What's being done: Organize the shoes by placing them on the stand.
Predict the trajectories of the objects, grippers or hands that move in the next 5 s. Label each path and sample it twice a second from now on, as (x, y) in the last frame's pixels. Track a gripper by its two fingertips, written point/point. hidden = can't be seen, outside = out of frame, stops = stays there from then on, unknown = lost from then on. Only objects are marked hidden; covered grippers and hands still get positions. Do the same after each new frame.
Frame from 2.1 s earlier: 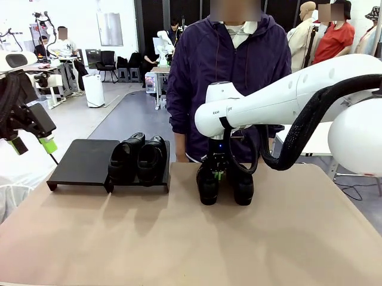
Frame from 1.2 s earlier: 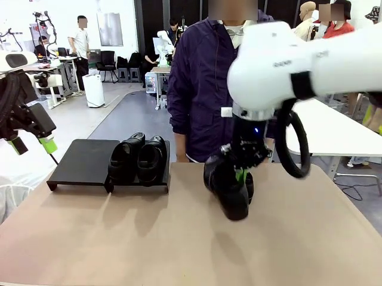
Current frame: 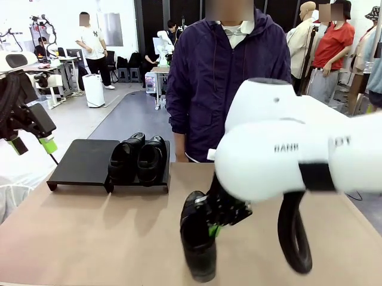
black leather shoe: (198, 236) (171, 236) (163, 242) stops
robot's left gripper: (51, 152)/(25, 152) (51, 152)/(25, 152) (51, 152)/(25, 152) (51, 152)/(25, 152) (51, 152)/(25, 152) (51, 152)/(25, 152) (51, 152)/(25, 152) (51, 151)/(25, 152) (51, 151)/(25, 152) (51, 151)/(25, 152) (133, 166)/(101, 168)
robot's right gripper: (216, 232)/(215, 231) (182, 238)/(180, 238) (175, 242)/(174, 242) (178, 242)/(164, 238) (189, 234)/(160, 227) (242, 204)/(208, 195) outside/(347, 179) outside/(354, 178) stops

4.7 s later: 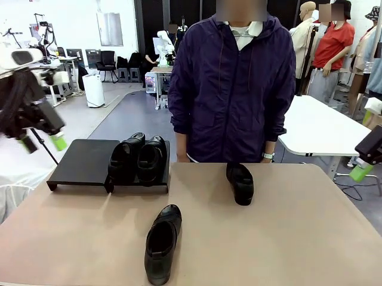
robot's left gripper: (62, 149)/(36, 151) (182, 189)/(145, 192) (205, 213)/(168, 216) (207, 209)/(170, 212) (198, 235)/(162, 234) (197, 250)/(162, 247) (196, 258)/(163, 252) (197, 260)/(165, 254) (190, 258)/(171, 254) (180, 256)/(177, 255) (179, 251)/(177, 251)

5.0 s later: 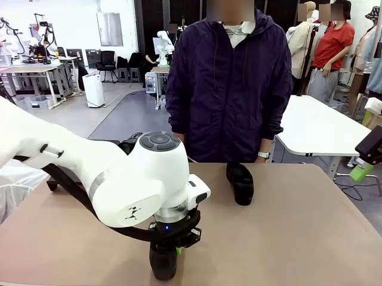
black leather shoe: (165, 238) (135, 208) (120, 199) (111, 190) (73, 142) (41, 144) (50, 155) (61, 156) (67, 152) (69, 150) (70, 155)
robot's left gripper: (179, 251)/(177, 251) (165, 212)/(163, 212) (127, 210)/(125, 210) (131, 206)/(129, 207) (74, 141)/(73, 141) (40, 154)/(38, 154) (49, 159)/(48, 159) (65, 164)/(64, 164) (69, 160)/(68, 160) (72, 159)/(71, 159) (74, 159)/(69, 158)

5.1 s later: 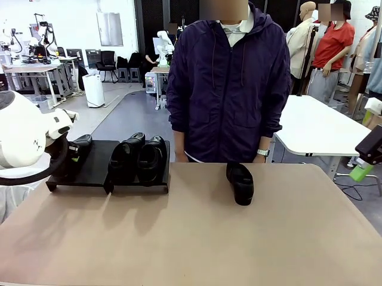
robot's left gripper: (75, 158)/(67, 157) (79, 156)/(61, 153) (69, 149)/(45, 147) (19, 139)/(1, 138) outside outside stops
robot's right gripper: outside/(354, 179) outside/(354, 179) outside/(354, 179) outside/(354, 179) outside/(354, 179) outside/(354, 179) outside/(354, 179) (367, 189)/(331, 178) (267, 168)/(239, 172) (249, 165)/(222, 170) (248, 164)/(223, 167)

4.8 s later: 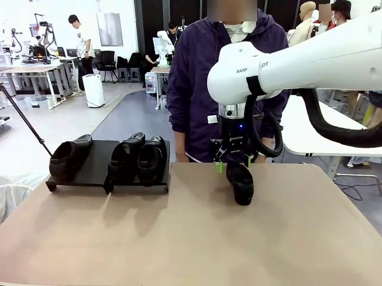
black leather shoe: (241, 183) (241, 183) (241, 183) (241, 183) (241, 183) (241, 183) (242, 181) (251, 176) (275, 184) (291, 207) (268, 215)
robot's right gripper: (248, 166)/(222, 170) (244, 164)/(220, 165) (242, 165)/(219, 164) (245, 177)/(222, 175) (242, 178)/(225, 177) (236, 179)/(231, 179) (235, 178)/(234, 178) (246, 165)/(246, 165) (267, 177)/(266, 177) (282, 195)/(280, 195) (273, 196)/(272, 196)

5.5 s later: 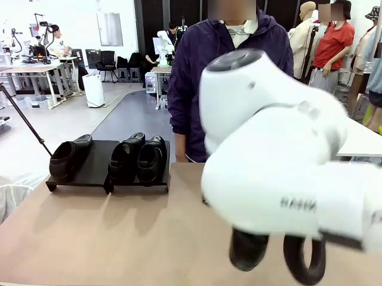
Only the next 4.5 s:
black leather shoe: (245, 224) (218, 227) (191, 231) (181, 234) stops
robot's right gripper: (236, 219)/(234, 219) (196, 227)/(195, 227) (185, 226)/(184, 226) (171, 232)/(170, 232) (177, 229)/(161, 231) (185, 211)/(153, 212) (250, 177)/(211, 173) (362, 179)/(328, 163) (371, 183)/(335, 168) (369, 182)/(334, 166)

